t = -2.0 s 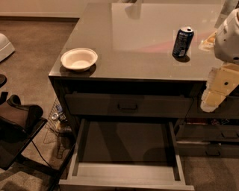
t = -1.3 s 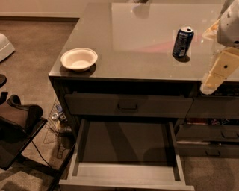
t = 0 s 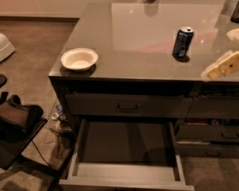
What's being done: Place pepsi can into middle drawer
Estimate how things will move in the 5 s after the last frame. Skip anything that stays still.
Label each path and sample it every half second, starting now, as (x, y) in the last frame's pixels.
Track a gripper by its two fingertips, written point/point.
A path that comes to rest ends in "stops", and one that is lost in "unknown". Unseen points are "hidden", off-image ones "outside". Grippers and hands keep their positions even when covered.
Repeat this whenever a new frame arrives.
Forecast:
blue pepsi can: (183, 42) (183, 42) (183, 42) (183, 42) (183, 42) (183, 42) (183, 42) (182, 38) (182, 27) (196, 18) (203, 21)
robot gripper: (204, 76)/(228, 35) (201, 60)/(232, 29) (201, 54)/(234, 28) (186, 52)/(215, 31) (174, 47)/(199, 32) (173, 42)/(191, 31) (173, 37)/(183, 31) (172, 34)/(181, 26) (170, 23)/(180, 15) (180, 14)/(195, 4) (185, 16)/(202, 5)

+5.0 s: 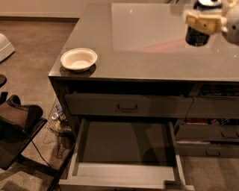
blue pepsi can: (203, 21) (201, 52) (198, 63) (185, 80) (172, 97) (162, 112) (158, 118) (148, 125) (135, 131) (121, 138) (116, 140)
robot gripper: (185, 16)/(202, 5) (184, 49)/(202, 35) (180, 60)/(198, 47) (169, 78)/(185, 66) (158, 96)/(172, 84) (150, 112)/(162, 101) (147, 117)/(158, 107) (138, 125)/(147, 114) (125, 132)/(134, 121) (112, 139)/(120, 129) (107, 142)/(116, 132)

